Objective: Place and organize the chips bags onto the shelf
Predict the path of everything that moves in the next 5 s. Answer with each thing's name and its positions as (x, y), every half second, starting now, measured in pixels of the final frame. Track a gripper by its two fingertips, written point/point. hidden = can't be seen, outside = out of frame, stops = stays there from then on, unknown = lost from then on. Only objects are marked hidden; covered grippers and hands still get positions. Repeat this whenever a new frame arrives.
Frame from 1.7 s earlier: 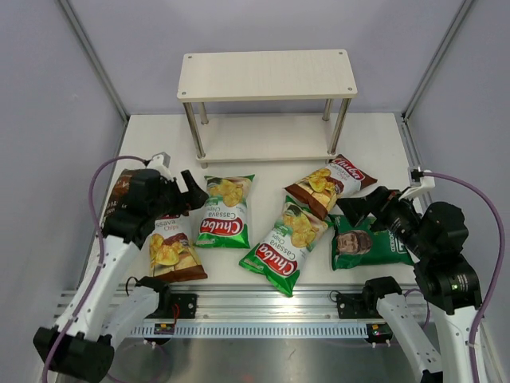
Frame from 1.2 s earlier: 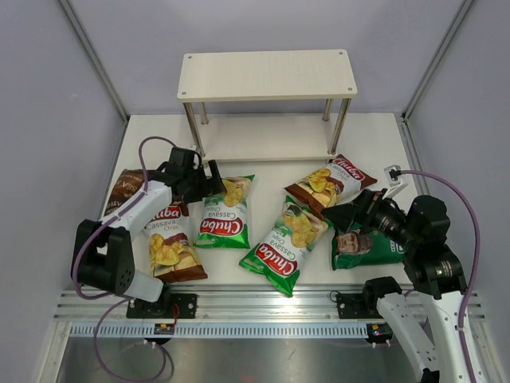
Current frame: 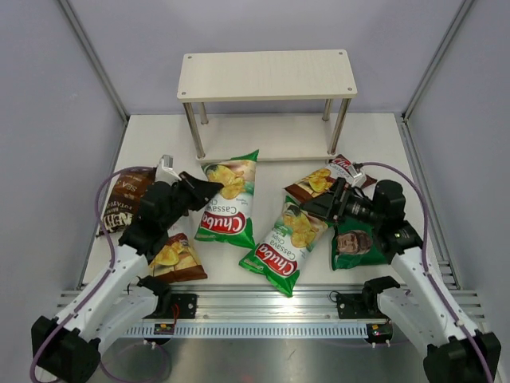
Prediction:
green Chuba cassava chips bag: (228, 200) (209, 152) (205, 139) (209, 140) (211, 139) (227, 124) (303, 75) (321, 64) stops
robot's left gripper: (219, 184)/(220, 183) (185, 139)/(185, 138) (184, 135)/(184, 133) (188, 137)/(187, 135) (187, 145)/(181, 134) (165, 157)/(171, 141) (154, 177)/(180, 167) (149, 196)/(180, 192) (148, 203)/(179, 199) stops
robot's right gripper: (300, 205)/(309, 212) (243, 213)/(253, 203) (214, 197)/(230, 178) (209, 179)/(231, 164) (219, 173)/(225, 167) (232, 154)/(239, 151) (306, 90)/(310, 94) (319, 75)/(320, 82) (314, 72)/(318, 94) (323, 90)/(327, 104) (326, 89)/(327, 98)

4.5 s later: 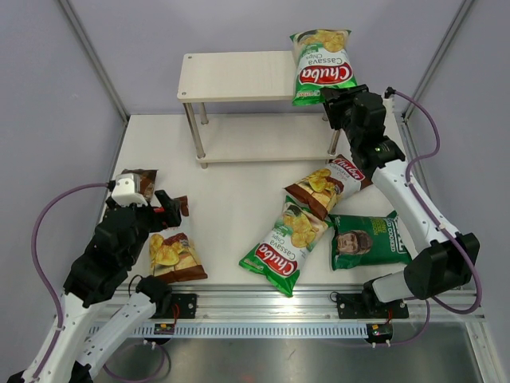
green Chuba cassava chips bag: (286, 246) (286, 246) (286, 246) (286, 246) (286, 246) (285, 245) (281, 243) (239, 212) (217, 135) (211, 134) (206, 137)
robot's left gripper: (147, 204)/(178, 200) (146, 204)/(177, 200) (147, 205)/(178, 201) (199, 197)/(224, 197) (250, 215)/(269, 217) (271, 228)/(287, 232) (280, 230)/(283, 231) (233, 207)/(237, 207) (207, 131)/(210, 129) (192, 137)/(193, 135) (192, 141)/(192, 139)
robot's right gripper: (324, 90)/(327, 103) (326, 89)/(327, 98) (326, 79)/(330, 104) (343, 133)/(364, 145) (348, 201)/(374, 201) (328, 216)/(350, 213) (325, 216)/(346, 213) (313, 210)/(330, 209) (269, 206)/(275, 206) (248, 190)/(251, 186) (227, 178)/(232, 176)

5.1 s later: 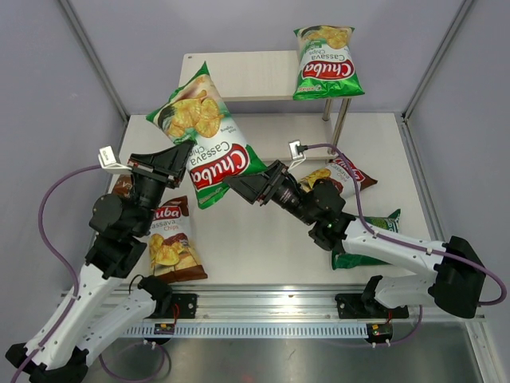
green Chuba cassava chips bag: (205, 137) (206, 140) (213, 140) (239, 101) (247, 74) (259, 64) (263, 62) stops
robot's left gripper: (191, 142)/(191, 140) (192, 150)/(190, 145) (184, 164)/(187, 151) (147, 196)/(163, 183) (153, 209)/(179, 202) (157, 211)/(183, 206) (156, 213)/(182, 209) stops
robot's right gripper: (225, 177)/(230, 174) (225, 175)/(228, 173) (227, 173)/(230, 171) (242, 128)/(245, 129) (246, 93)/(248, 97) (257, 82)/(258, 87) (263, 78)/(265, 88) (264, 80)/(265, 94) (265, 89)/(265, 98) (269, 86)/(269, 94) (268, 80)/(267, 94)

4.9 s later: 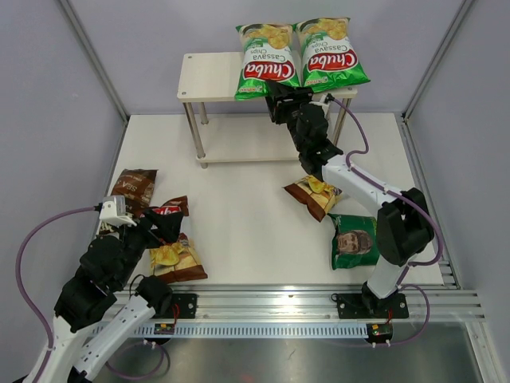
dark green chips bag with a man's face: (369, 241) (369, 241) (369, 241) (369, 241) (369, 241) (369, 241) (371, 240) (372, 240) (361, 244) (341, 247) (315, 235)
robot's left gripper: (155, 216)/(181, 212) (154, 216)/(180, 211) (156, 215)/(182, 211) (205, 219)/(228, 218) (272, 245)/(292, 247) (315, 249)/(336, 246) (334, 245)/(353, 239) (340, 244)/(354, 240) (340, 249)/(342, 249) (325, 251)/(327, 251) (305, 242)/(307, 243)
robot's right gripper: (268, 81)/(267, 94) (268, 83)/(266, 106) (287, 123)/(298, 141) (321, 179)/(348, 187) (342, 194)/(372, 199) (348, 200)/(376, 204) (351, 204)/(379, 205) (352, 208)/(378, 208) (352, 208)/(378, 208) (352, 207)/(379, 207) (354, 202)/(382, 204)

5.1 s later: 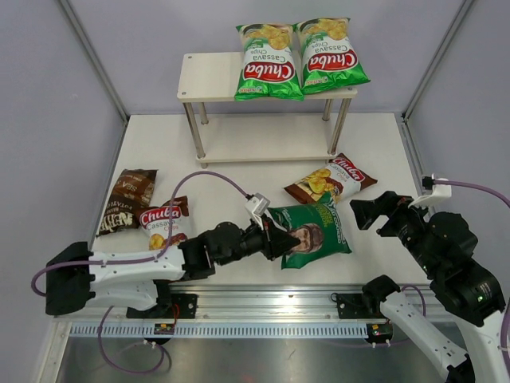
dark green chips bag with a man's face: (309, 232) (261, 185) (203, 131) (170, 94) (191, 52) (203, 57) (202, 62) stops
robot's left gripper: (298, 238)/(300, 239) (261, 200)/(264, 201) (204, 140)/(207, 140) (148, 79)/(151, 77) (186, 45)/(188, 43) (200, 71)/(202, 69) (198, 79)/(199, 78) (203, 82)/(204, 80) (209, 79)/(209, 77) (212, 87)/(216, 73) (203, 94)/(214, 69)
robot's right gripper: (353, 200)/(381, 202) (357, 193)/(386, 197) (357, 191)/(385, 195) (358, 190)/(386, 193) (364, 191)/(392, 193) (366, 193)/(392, 194) (366, 193)/(391, 194) (369, 195)/(394, 196) stops

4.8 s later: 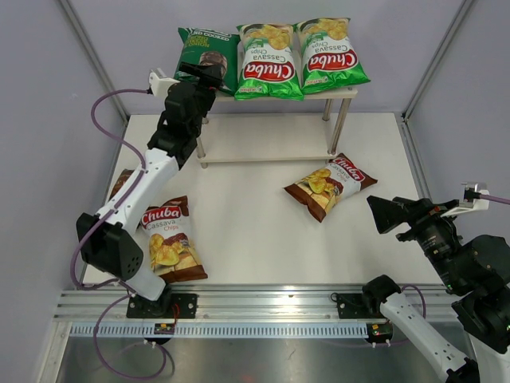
brown Chuba cassava chips bag: (330, 186) (330, 186) (330, 186) (330, 186) (330, 186) (330, 186) (327, 189) (324, 194) (320, 196) (321, 164) (316, 149)
robot's left gripper: (206, 92)/(216, 66) (188, 112)/(202, 87) (165, 143)/(185, 124) (230, 189)/(253, 187) (257, 221)/(277, 224) (256, 227)/(275, 231) (254, 230)/(273, 235) (254, 231)/(273, 234) (254, 233)/(267, 230) (267, 219)/(272, 221) (289, 195)/(290, 200)
robot's right gripper: (370, 195)/(395, 196) (363, 195)/(388, 197) (330, 195)/(358, 201) (330, 195)/(352, 208) (357, 178)/(369, 198) (363, 169)/(367, 186) (358, 176)/(359, 181) (348, 174)/(350, 177) (341, 174)/(342, 177) (350, 143)/(350, 145) (353, 124)/(350, 126)

